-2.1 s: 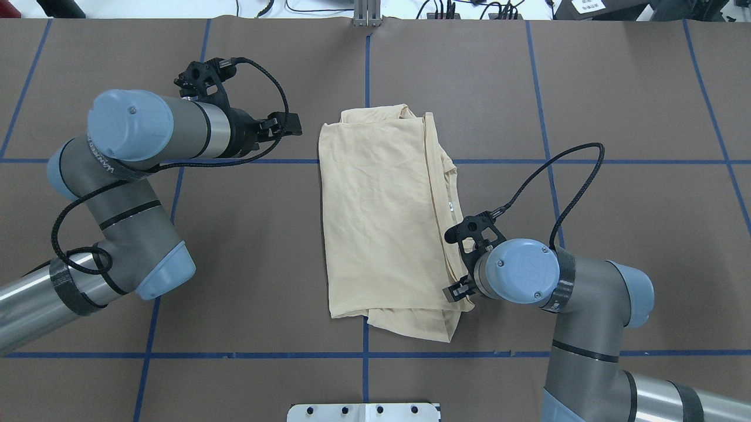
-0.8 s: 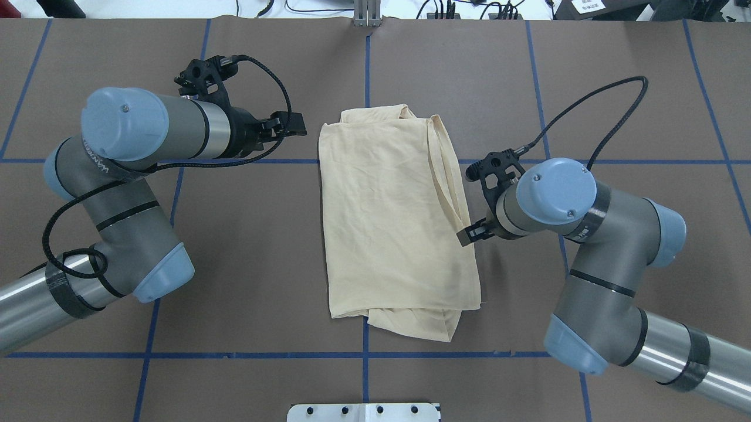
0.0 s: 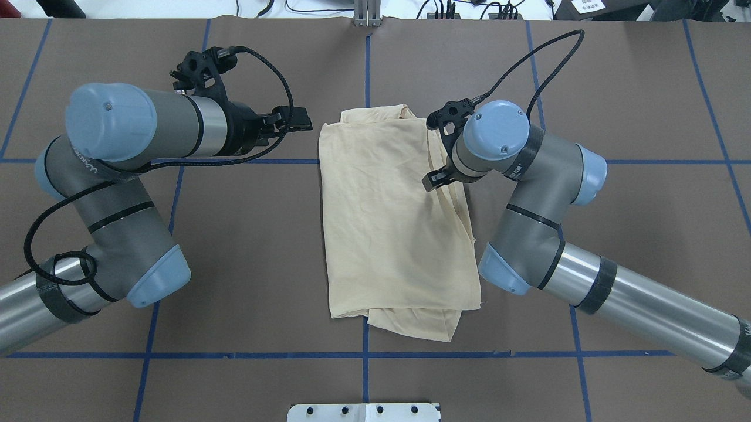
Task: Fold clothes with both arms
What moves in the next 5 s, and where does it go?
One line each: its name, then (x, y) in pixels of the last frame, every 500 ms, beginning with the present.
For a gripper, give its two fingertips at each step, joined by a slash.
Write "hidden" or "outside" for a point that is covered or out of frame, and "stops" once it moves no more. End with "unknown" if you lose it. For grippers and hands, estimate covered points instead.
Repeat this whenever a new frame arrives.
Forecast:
robot's left gripper: (268, 138)/(308, 124) (270, 137)/(310, 123) (270, 136)/(311, 122) (270, 136)/(311, 123) (270, 137)/(311, 123) (271, 137)/(312, 123) (297, 188)/(336, 171) (328, 262)/(365, 239) (320, 290)/(359, 267) (320, 314)/(358, 291) (323, 319)/(360, 295)
robot's right gripper: (437, 185)/(474, 168) (435, 193)/(471, 176) (437, 193)/(473, 177) (443, 191)/(479, 175) (457, 181)/(494, 166) (471, 167)/(508, 152) (480, 166)/(521, 153) (487, 175)/(533, 169) (490, 182)/(537, 179) stops

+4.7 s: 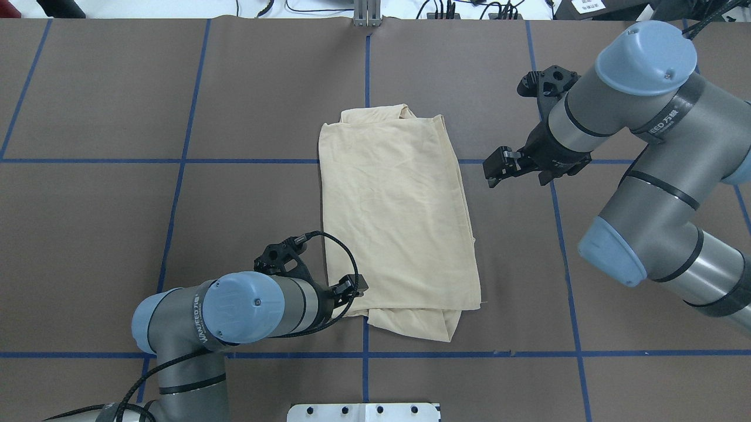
robot's left gripper: (321, 319)/(359, 295) (327, 317)/(362, 295) (330, 315)/(363, 295) (330, 315)/(362, 295) (330, 317)/(363, 296) (330, 319)/(363, 298) (331, 319)/(362, 300) (334, 318)/(361, 300) (344, 313)/(360, 303) stops

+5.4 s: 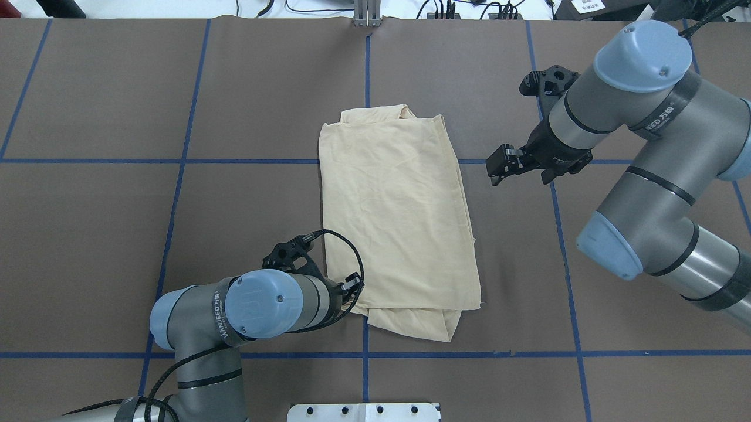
robot's left gripper: (338, 303)/(352, 294) (339, 301)/(350, 295) (343, 299)/(344, 298) (347, 298)/(347, 297) (347, 297)/(348, 297) (349, 297)/(350, 297) stops
robot's right gripper: (494, 182)/(541, 180) (495, 182)/(541, 180) (495, 182)/(542, 181) (483, 194)/(530, 202) (446, 237)/(492, 253) (426, 270)/(469, 290) (430, 281)/(472, 300) (431, 293)/(473, 310) (433, 296)/(472, 312) (437, 297)/(474, 313) (441, 300)/(475, 314)

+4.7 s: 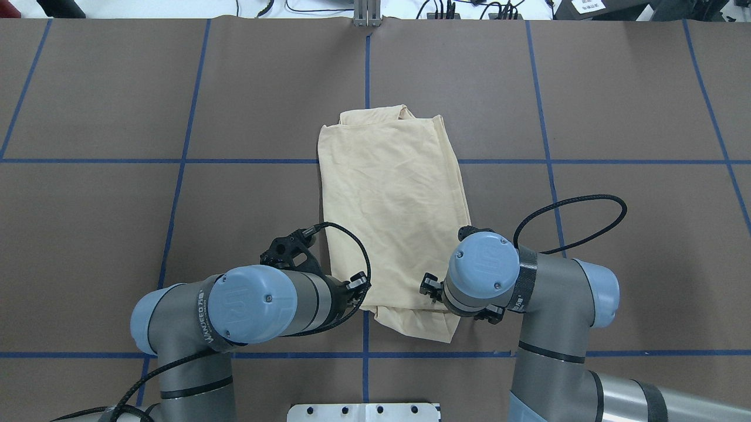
cream shirt: (395, 223) (395, 223) (395, 224) (395, 224) (395, 225) (393, 244) (390, 267) (386, 258) (382, 231) (379, 224) (375, 218)
robot's left gripper: (353, 298)/(353, 298) (353, 299)/(354, 298) (354, 299)/(354, 298) (354, 298)/(355, 298) (354, 300)/(355, 300) (357, 341)/(358, 341) (358, 374)/(359, 373) (331, 307)/(332, 306) (316, 232)/(317, 232) (306, 192)/(306, 191) (306, 187)/(307, 187)
robot's right gripper: (438, 299)/(476, 314) (443, 302)/(472, 314) (445, 301)/(467, 311) (456, 300)/(458, 301) (453, 296)/(455, 297) (457, 323)/(459, 324) (457, 344)/(459, 345) (444, 272)/(446, 272) (417, 200)/(419, 201) (408, 166)/(410, 167) (396, 158)/(398, 159)

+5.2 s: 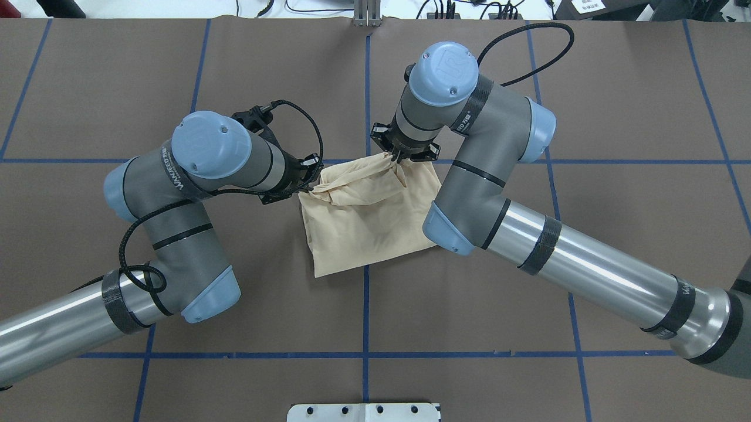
robot's left gripper: (307, 187)/(308, 186) (298, 189)/(311, 181) (259, 187)/(299, 167) (234, 180)/(276, 162) (224, 175)/(266, 157) (220, 170)/(262, 151) (214, 164)/(256, 146) (204, 156)/(246, 137) (199, 152)/(241, 134) stops
robot's right gripper: (395, 158)/(397, 159) (391, 143)/(413, 152) (371, 145)/(412, 160) (358, 204)/(401, 207) (360, 216)/(402, 209) (347, 195)/(387, 187) (330, 143)/(371, 136) (323, 132)/(364, 126) (327, 162)/(368, 155) (337, 181)/(378, 173) (339, 161)/(378, 153)

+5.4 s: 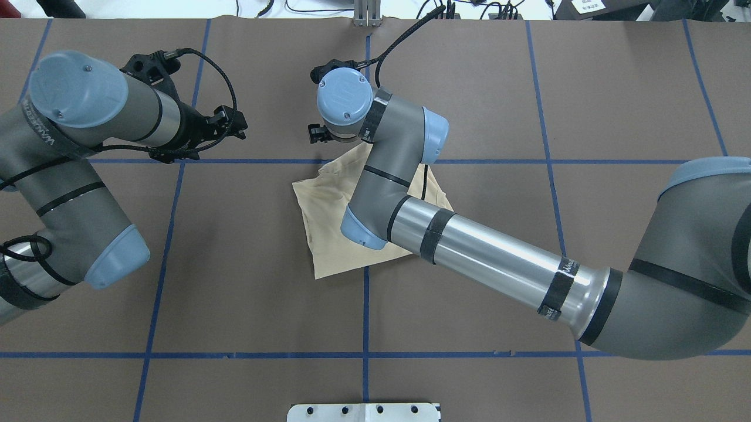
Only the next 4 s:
robot's left gripper: (198, 153)/(240, 134) (188, 141)/(231, 123) (131, 112)/(178, 103) (30, 78)/(82, 80) outside outside outside outside outside
robot's right gripper: (327, 138)/(366, 129) (325, 107)/(367, 101) (401, 88)/(447, 82) (528, 79)/(575, 68) (647, 86)/(695, 73) (705, 118)/outside (733, 145)/outside (741, 161)/outside outside

